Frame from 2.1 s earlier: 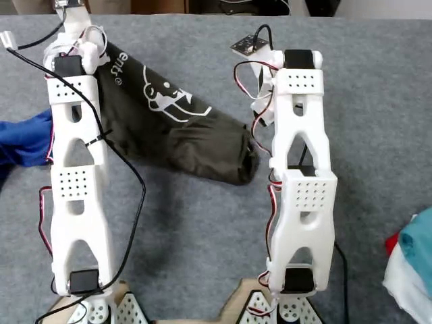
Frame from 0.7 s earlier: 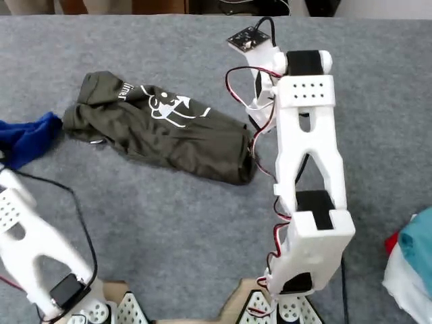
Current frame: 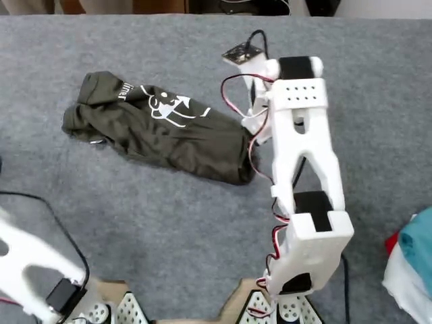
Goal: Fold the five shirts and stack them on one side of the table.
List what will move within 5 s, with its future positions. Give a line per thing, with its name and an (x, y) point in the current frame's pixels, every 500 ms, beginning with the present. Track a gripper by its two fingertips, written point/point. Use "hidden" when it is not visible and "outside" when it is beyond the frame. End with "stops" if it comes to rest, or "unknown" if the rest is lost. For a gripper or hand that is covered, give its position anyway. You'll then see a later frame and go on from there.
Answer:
left gripper: outside (8, 98)/(3, 138) (97, 98)/(76, 118) (99, 108)/(77, 124) (98, 103)/(75, 122) (82, 113)/(68, 130) (83, 121)/(77, 124) (90, 96)/(83, 100) (96, 72)/(90, 76) (103, 47)/(97, 53) (97, 91)/(80, 104)
right gripper: (254, 142)/(272, 128) (209, 155)/(225, 140) (216, 149)/(227, 140) (237, 140)/(245, 133) (248, 124)/(263, 113) (248, 124)/(265, 110) (248, 124)/(265, 110) (254, 116)/(272, 104) (260, 109)/(279, 99) (266, 101)/(286, 93) (224, 119)/(242, 110)

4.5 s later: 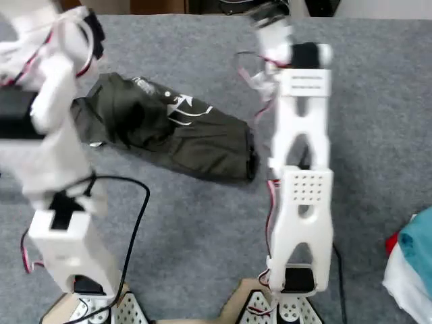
dark olive printed T-shirt: (163, 129) (163, 129) (180, 130) (208, 132) (236, 133) (250, 152) (252, 157) (252, 157) (255, 157) (266, 158) (268, 159)
left gripper: (103, 47)/(97, 53) (97, 91)/(80, 104) (91, 124)/(69, 140) (85, 150)/(63, 165) (79, 177)/(57, 191) (98, 190)/(74, 199) (135, 187)/(109, 191) (167, 163)/(153, 161) (177, 150)/(162, 146) (213, 158)/(200, 154) (210, 157)/(203, 154)
right gripper: (266, 101)/(286, 93) (224, 119)/(242, 110) (221, 126)/(236, 118) (243, 126)/(254, 120) (264, 126)/(272, 122) (306, 151)/(318, 142) (287, 174)/(302, 164) (326, 170)/(344, 161) (342, 164)/(361, 158) (341, 165)/(359, 161) (336, 169)/(351, 166)

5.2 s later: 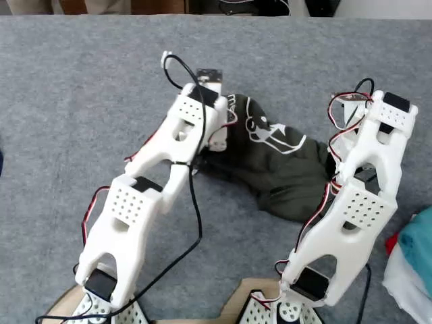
dark olive printed T-shirt: (269, 159) (267, 160) (265, 160) (263, 160) (263, 160) (263, 160) (262, 160) (261, 160) (260, 160) (252, 161) (244, 159)
left gripper: (209, 157)/(204, 155) (203, 150)/(197, 148) (196, 144)/(190, 142) (189, 137)/(184, 136) (189, 137)/(183, 136) (188, 138)/(183, 136) (187, 137)/(182, 136) (185, 136)/(179, 135) (182, 135)/(177, 135) (167, 125)/(161, 125) (145, 113)/(140, 114)
right gripper: (333, 170)/(348, 168) (332, 169)/(344, 166) (330, 167)/(340, 164) (329, 165)/(335, 162) (327, 163)/(334, 160) (325, 161)/(332, 157) (324, 160)/(331, 156) (324, 160)/(331, 156) (324, 160)/(331, 156) (337, 140)/(351, 137) (331, 120)/(352, 120)

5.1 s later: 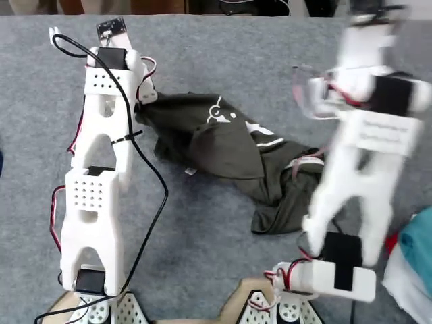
dark olive printed T-shirt: (243, 159) (244, 159) (244, 159) (244, 159) (244, 159) (245, 156) (250, 144) (252, 141) (256, 141) (261, 141) (261, 146)
left gripper: (141, 111)/(136, 112) (142, 116)/(136, 118) (142, 117)/(136, 118) (142, 117)/(136, 118) (142, 117)/(136, 118) (143, 118)/(137, 119) (158, 113)/(136, 124) (141, 118)/(124, 133) (154, 106)/(142, 116) (173, 93)/(165, 98) (178, 101)/(171, 105)
right gripper: (328, 116)/(351, 117) (240, 128)/(261, 123) (229, 127)/(247, 121) (226, 126)/(240, 120) (228, 125)/(236, 122) (253, 107)/(259, 106) (297, 77)/(303, 77) (319, 70)/(326, 71) (332, 72)/(339, 74) (339, 77)/(346, 78) (329, 89)/(335, 90)

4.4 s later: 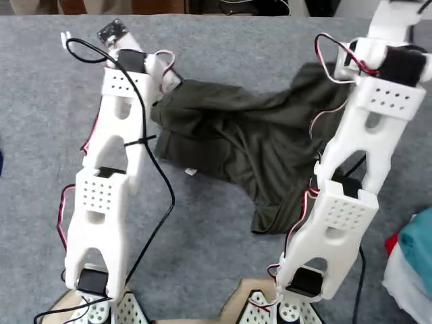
dark olive printed T-shirt: (261, 140) (261, 145) (261, 151) (262, 155) (261, 158) (258, 164) (255, 166) (256, 167) stops
left gripper: (172, 92)/(163, 97) (177, 99)/(170, 103) (183, 107)/(176, 110) (187, 112)/(181, 114) (184, 132)/(178, 133) (182, 163)/(176, 163) (184, 164)/(177, 165) (183, 173)/(176, 171) (186, 180)/(176, 178) (189, 187)/(176, 184) (187, 190)/(178, 187)
right gripper: (342, 74)/(348, 76) (331, 86)/(337, 87) (320, 98)/(327, 98) (311, 110)/(318, 108) (308, 121)/(317, 117) (304, 132)/(317, 124) (302, 134)/(317, 125) stops

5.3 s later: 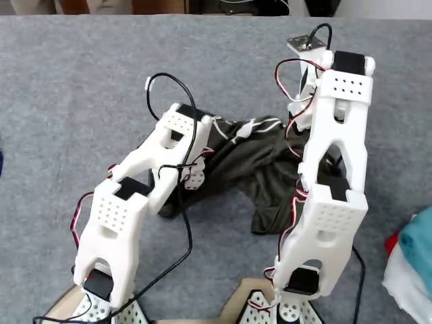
dark olive printed T-shirt: (259, 170) (250, 151) (242, 132) (233, 113) (210, 220) (227, 216) (141, 204) (108, 202) (95, 200) (82, 199) (96, 197)
left gripper: (185, 192)/(179, 189) (147, 131)/(140, 131) (109, 71)/(102, 73) (72, 11)/(63, 16) (20, 162)/(12, 166) (59, 171)/(51, 171) (24, 122)/(16, 124) (13, 118)/(5, 120) (15, 125)/(7, 127) (16, 133)/(8, 135) (25, 138)/(17, 140)
right gripper: (299, 134)/(315, 125) (333, 96)/(348, 89) (366, 57)/(382, 53) (400, 19)/(415, 17) (411, 175)/(426, 174) (418, 146)/(430, 145) (427, 70)/(431, 71) (347, 103)/(353, 101) (244, 163)/(256, 156) (142, 224)/(158, 211) (154, 218)/(166, 208)

